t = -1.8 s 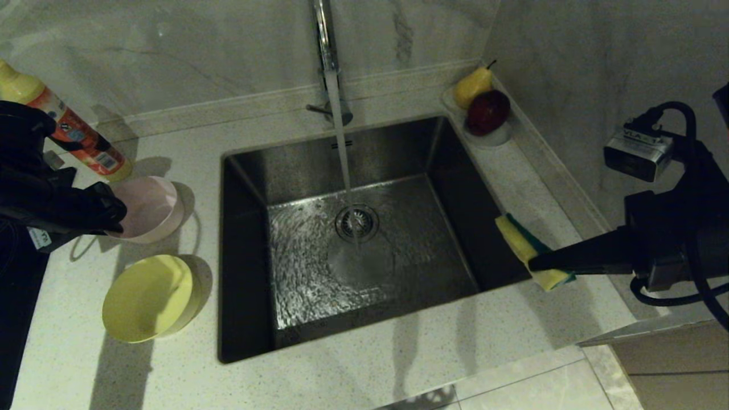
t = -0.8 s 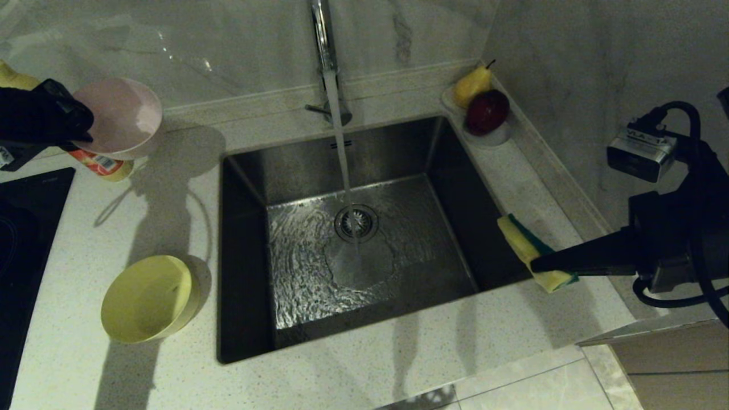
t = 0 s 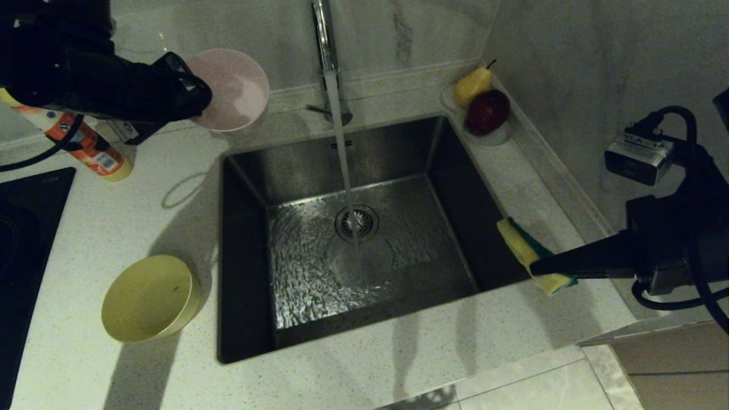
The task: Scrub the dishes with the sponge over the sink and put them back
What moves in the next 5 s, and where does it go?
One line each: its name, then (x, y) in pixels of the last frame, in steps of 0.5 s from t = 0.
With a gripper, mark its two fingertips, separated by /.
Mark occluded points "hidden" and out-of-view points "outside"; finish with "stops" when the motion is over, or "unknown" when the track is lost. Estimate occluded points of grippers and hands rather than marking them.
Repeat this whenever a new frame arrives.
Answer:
pink bowl: (226, 90) (297, 132) (327, 154) (337, 167) (343, 177) (336, 175) (296, 124) (253, 50) (249, 16) (229, 4) (241, 96)
yellow and green sponge: (535, 256) (540, 254) (543, 252) (546, 251) (545, 251) (544, 252) (546, 254) (546, 255) (544, 255) (544, 254) (560, 259)
robot's left gripper: (195, 115)/(196, 114) (273, 151)/(274, 151) (305, 173)/(306, 173) (307, 181)/(308, 181) (311, 191)/(311, 190) (306, 189)/(307, 189) (254, 135)/(255, 134) (209, 57)/(209, 57) (196, 7)/(197, 7) outside (188, 71)/(189, 71)
robot's right gripper: (536, 273)/(537, 274) (539, 271)/(540, 271) (545, 268)/(546, 269) (546, 267)/(546, 268) (545, 268)/(545, 269) (544, 269)/(544, 269) (546, 272)/(546, 272) (545, 272)/(546, 272) (545, 272)/(545, 273) (545, 272)/(545, 272) (555, 278)/(555, 279)

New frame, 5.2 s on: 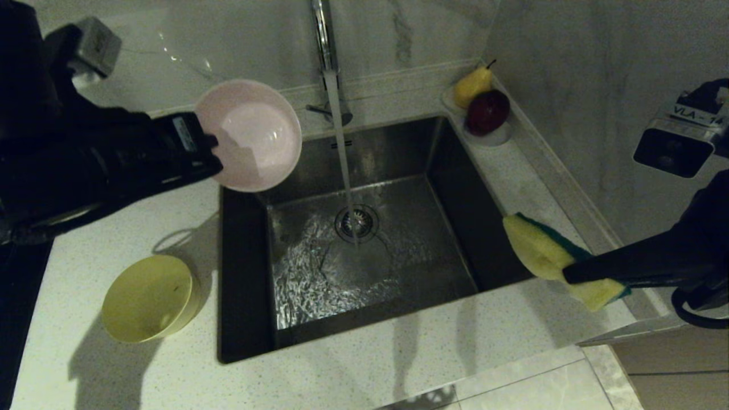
pink bowl: (246, 136) (288, 220) (330, 253) (356, 243) (359, 242) (356, 247) (355, 245) (356, 250) (353, 260) (349, 247) (348, 240)
yellow and green sponge: (566, 261) (538, 269) (475, 273) (414, 267) (387, 263) (379, 255) (367, 245) (362, 240) (367, 234) (375, 237) (368, 255)
robot's left gripper: (210, 143)/(211, 143) (255, 225)/(255, 225) (297, 242)/(298, 242) (321, 232)/(322, 232) (323, 231)/(324, 231) (318, 229)/(319, 229) (317, 228)/(318, 228) (317, 233)/(317, 233) (313, 241)/(313, 241) (309, 224)/(309, 225) (309, 220)/(310, 221)
robot's right gripper: (569, 278)/(568, 279) (547, 288)/(546, 288) (476, 293)/(476, 294) (413, 284)/(414, 284) (383, 283)/(384, 283) (379, 266)/(380, 266) (364, 259)/(365, 260) (362, 246)/(363, 246) (373, 232)/(374, 233) (382, 250)/(383, 251) (365, 268)/(366, 269)

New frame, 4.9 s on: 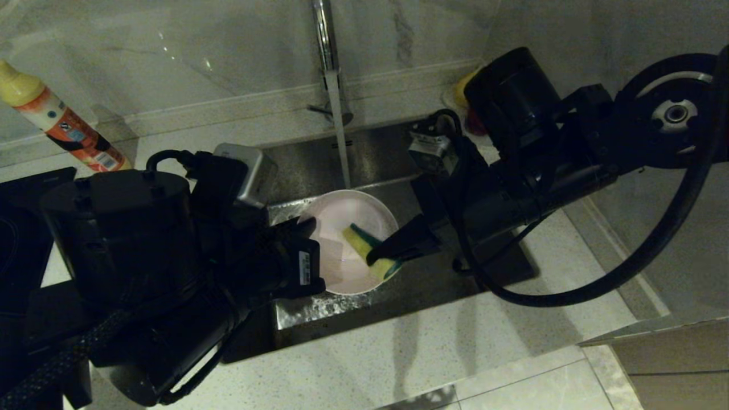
pink bowl: (347, 241) (351, 235) (346, 232) (340, 230) (335, 227) (332, 221) (321, 223) (311, 224) (322, 213) (337, 196) (342, 189)
yellow and green sponge: (371, 252) (359, 263) (360, 263) (362, 262) (362, 261) (351, 259) (391, 226) (451, 189) (492, 210) (522, 223) (529, 239)
robot's left gripper: (309, 221)/(309, 221) (310, 215)/(311, 215) (305, 232)/(306, 232) (298, 218)/(299, 218) (293, 209)/(294, 209) (291, 204)/(292, 204) (280, 208)/(281, 208) (266, 217)/(267, 217) (278, 210)/(279, 210) (303, 203)/(304, 203) (312, 199)/(312, 199)
robot's right gripper: (371, 263)/(372, 264) (353, 276)/(354, 277) (353, 244)/(354, 244) (380, 244)/(381, 245) (362, 286)/(364, 287) (346, 284)/(348, 285) (394, 238)/(395, 239) (456, 198)/(457, 199) (499, 219)/(499, 220) (522, 241)/(523, 241) (533, 255)/(533, 255)

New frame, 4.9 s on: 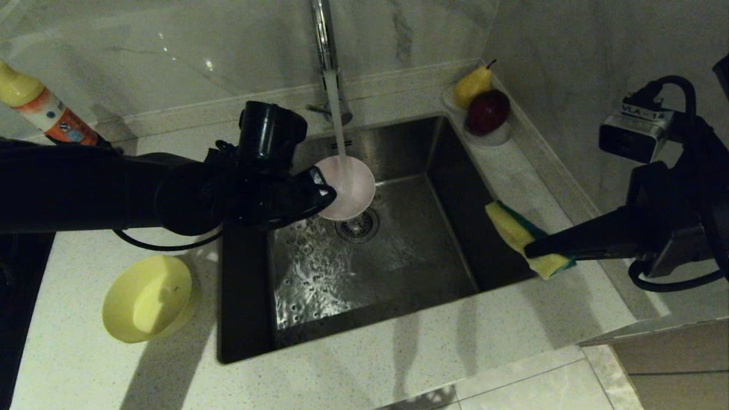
pink bowl: (342, 188) (345, 193) (344, 194) (333, 185) (289, 143) (244, 59) (230, 41) (209, 45) (211, 105) (113, 137) (65, 167)
yellow and green sponge: (529, 239) (534, 240) (532, 250) (531, 256) (535, 257) (538, 256) (538, 259) (538, 256) (541, 260) (546, 268) (546, 271)
robot's left gripper: (310, 198)/(310, 197) (313, 205)/(314, 205) (312, 204)/(312, 204) (304, 199)/(305, 198) (251, 148)/(252, 148) (201, 56)/(202, 56) (183, 26)/(184, 26) (164, 35)/(165, 35) (175, 113)/(176, 113) (66, 163)/(67, 162) outside/(1, 187)
robot's right gripper: (531, 255)/(532, 256) (536, 256)/(536, 257) (534, 266)/(534, 267) (533, 272)/(533, 273) (538, 274)/(538, 275) (540, 274)/(541, 274) (539, 275)/(539, 276) (539, 272)/(540, 273) (543, 276)/(543, 277) (544, 287)/(545, 288) (549, 286)/(549, 286)

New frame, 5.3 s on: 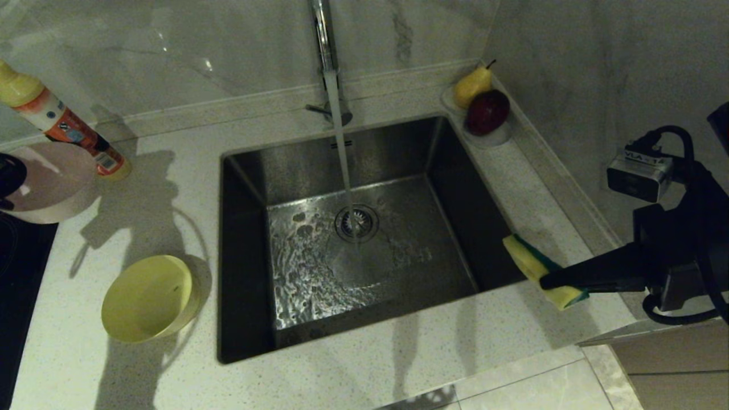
pink bowl: (46, 182) (73, 210) (85, 221) (81, 225) stops
yellow and green sponge: (546, 271) (546, 271) (549, 269) (552, 267) (553, 266) (554, 265) (555, 263) (556, 262) stops
robot's left gripper: (1, 209)/(2, 208) (38, 239)/(39, 238) (56, 250)/(57, 250) (42, 259)/(58, 244) outside/(32, 190) outside (34, 287)/(36, 286) (53, 307)/(89, 290) (57, 340)/(121, 305) (72, 347)/(142, 307) (76, 355)/(148, 313)
robot's right gripper: (546, 287)/(547, 287) (546, 288)/(546, 289) (552, 283)/(553, 283) (554, 281)/(555, 282) (555, 281)/(556, 282) (556, 282)/(556, 283) (554, 281)/(554, 281) (558, 278)/(558, 279) stops

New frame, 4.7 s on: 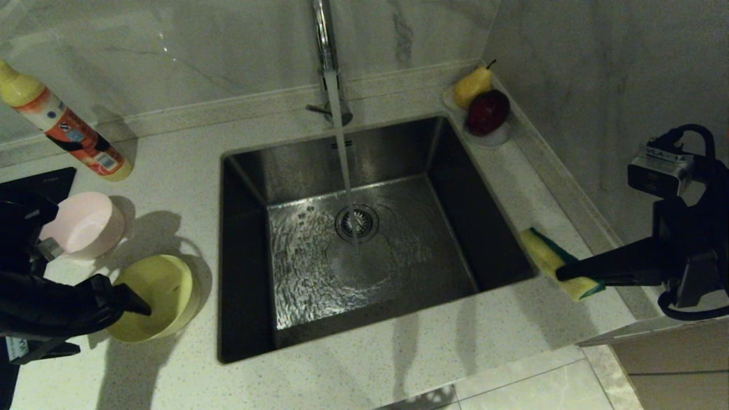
yellow bowl: (150, 298) (150, 298) (148, 298) (143, 291) (162, 243) (204, 192) (291, 190) (327, 189) (339, 191) (333, 187) (317, 179)
yellow and green sponge: (562, 263) (562, 263) (562, 264) (562, 265) (563, 266) (568, 267) (584, 268) (598, 278) (603, 280) stops
robot's left gripper: (74, 351)/(146, 310) (76, 356)/(149, 313) (99, 341)/(136, 319) (115, 323)/(118, 322) (107, 273)/(108, 272) (180, 219)/(180, 219) (267, 212)/(268, 212) (303, 209)/(303, 208) (315, 209)/(315, 209) stops
robot's right gripper: (562, 278)/(562, 279) (562, 279)/(562, 280) (562, 279)/(562, 280) (562, 280)/(562, 281) (562, 283)/(563, 284) (568, 283)/(568, 284) (586, 285)/(586, 286) (600, 297)/(600, 298) (608, 299)/(608, 299) stops

